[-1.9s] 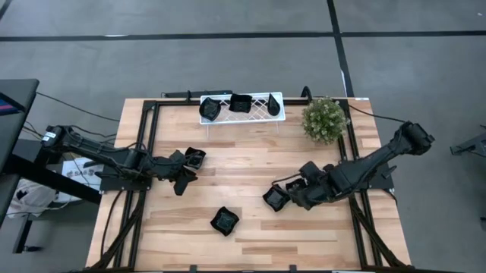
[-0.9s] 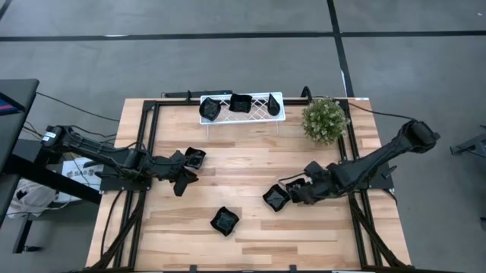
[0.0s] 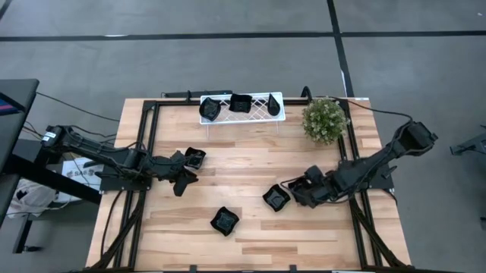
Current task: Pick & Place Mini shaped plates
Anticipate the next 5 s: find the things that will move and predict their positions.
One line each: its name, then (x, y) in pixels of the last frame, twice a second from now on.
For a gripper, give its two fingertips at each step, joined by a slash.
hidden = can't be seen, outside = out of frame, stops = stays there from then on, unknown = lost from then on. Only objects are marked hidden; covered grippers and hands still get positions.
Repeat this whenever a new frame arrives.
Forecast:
black square mini plate: (299, 188) (293, 184) (285, 177) (265, 133) (245, 97) (240, 93) (240, 97) (241, 100) stops
robot's right gripper: (305, 190)/(308, 188) (303, 191)/(303, 191) (295, 174)/(295, 174) (268, 140)/(268, 140) (255, 98)/(255, 98) (246, 97)/(246, 97) (246, 99)/(246, 99) (247, 101)/(250, 101) (247, 96)/(251, 95) (250, 122)/(252, 117) (253, 138)/(254, 133)

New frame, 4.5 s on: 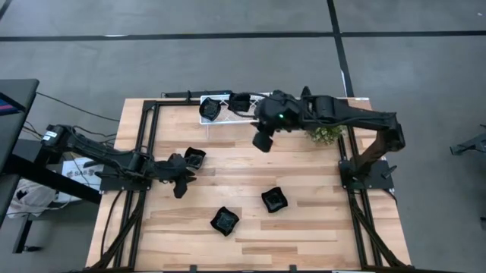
robot's left gripper: (195, 175)/(196, 179) (196, 173)/(197, 177) (195, 163)/(196, 167) (195, 162)/(197, 169) (196, 164)/(197, 170) (195, 162)/(198, 170) (197, 164)/(199, 170) stops
robot's right gripper: (250, 122)/(252, 117) (253, 138)/(254, 133) (253, 141)/(255, 136) (254, 142)/(255, 137) (255, 143)/(256, 138) stops

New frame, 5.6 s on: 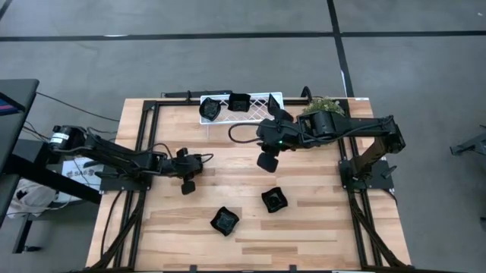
black square mini plate: (191, 165) (199, 173) (195, 180) (193, 183) (192, 185) (191, 186) (191, 185) (192, 186) (193, 187) (195, 186) (200, 178)
robot's left gripper: (201, 172)/(201, 173) (209, 179)/(209, 179) (204, 188)/(204, 189) (200, 191)/(201, 195) (203, 184)/(203, 191) (190, 178)/(192, 182) (194, 174)/(195, 179) (188, 175)/(189, 182) (186, 180)/(187, 184) (190, 181)/(190, 182) (196, 173)/(196, 173)
robot's right gripper: (258, 144)/(259, 140) (245, 146)/(248, 142) (237, 157)/(240, 154) (225, 167)/(228, 164) (223, 169)/(226, 166) (223, 168)/(226, 165) (223, 168)/(225, 164) (224, 171)/(226, 167) (224, 171)/(226, 167) (222, 170)/(224, 167) (223, 154)/(226, 151)

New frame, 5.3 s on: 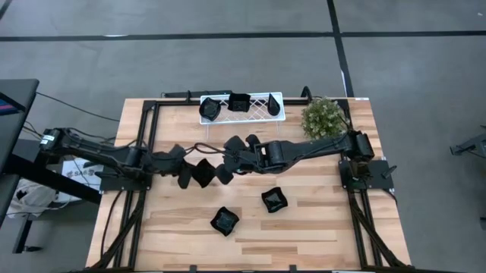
black square mini plate: (204, 173) (201, 168) (202, 169) (202, 170) (203, 171) (203, 171) (203, 171) (203, 171) (204, 175) (211, 172) (223, 147)
robot's left gripper: (199, 169)/(199, 169) (196, 162)/(196, 162) (196, 162)/(196, 162) (197, 164)/(197, 164) (199, 165)/(199, 165) (199, 166)/(199, 166) (199, 166)/(199, 166) (200, 166)/(200, 166) (200, 165)/(201, 166) (198, 159)/(200, 164) (191, 148)/(193, 154)
robot's right gripper: (223, 156)/(226, 153) (216, 159)/(218, 155) (214, 170)/(216, 166) (211, 172)/(217, 161) (209, 172)/(215, 160) (210, 169)/(216, 158) (210, 171)/(213, 165) (211, 170)/(212, 168) (211, 172)/(211, 172) (216, 170)/(216, 170) (227, 138)/(227, 138)

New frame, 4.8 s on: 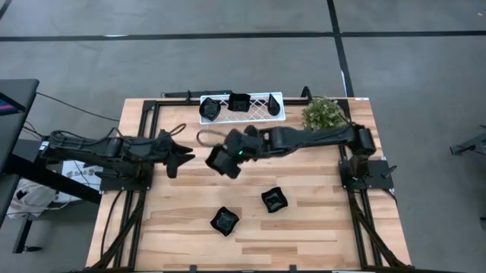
black square mini plate: (219, 159) (227, 128) (234, 102) (237, 100) (235, 103) stops
robot's left gripper: (193, 150)/(195, 156) (191, 146)/(194, 151) (192, 146)/(194, 152) (192, 146)/(194, 152) (192, 146)/(194, 152) (192, 146)/(194, 152) (193, 156)/(196, 160) (199, 171)/(199, 174) (211, 190)/(212, 193) (215, 208)/(216, 211) (216, 212)/(219, 215)
robot's right gripper: (226, 155)/(226, 155) (237, 109)/(237, 109) (243, 101)/(243, 101) (247, 96)/(247, 96) (243, 101)/(245, 101) (242, 103)/(246, 102) (240, 119)/(243, 116) (265, 162)/(268, 159) (268, 185)/(269, 181) (270, 194)/(271, 191) (269, 204)/(270, 200)

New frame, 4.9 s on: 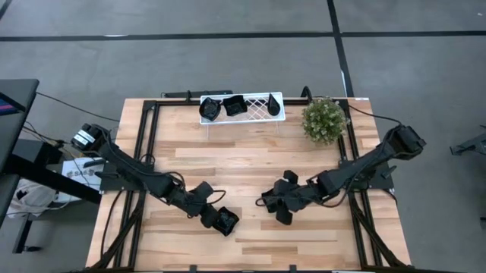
black square mini plate: (225, 221) (225, 221) (225, 221) (225, 221) (225, 221) (225, 206) (224, 187) (224, 168) (216, 118) (231, 99) (236, 97)
robot's left gripper: (216, 213)/(218, 216) (215, 208)/(220, 213) (214, 212)/(219, 217) (212, 215)/(217, 219) (213, 218)/(217, 221) (219, 219)/(219, 219) (225, 217)/(225, 217) (217, 169)/(217, 169) (209, 121)/(209, 121) (220, 100)/(221, 100) (226, 100)/(226, 100)
robot's right gripper: (269, 201)/(270, 198) (270, 208)/(271, 205) (269, 209)/(270, 206) (269, 208)/(270, 205) (269, 208)/(269, 205) (268, 209)/(268, 206) (267, 209)/(268, 206) (263, 194)/(263, 190) (255, 156)/(257, 153) (255, 148)/(257, 146) (255, 148)/(257, 145)

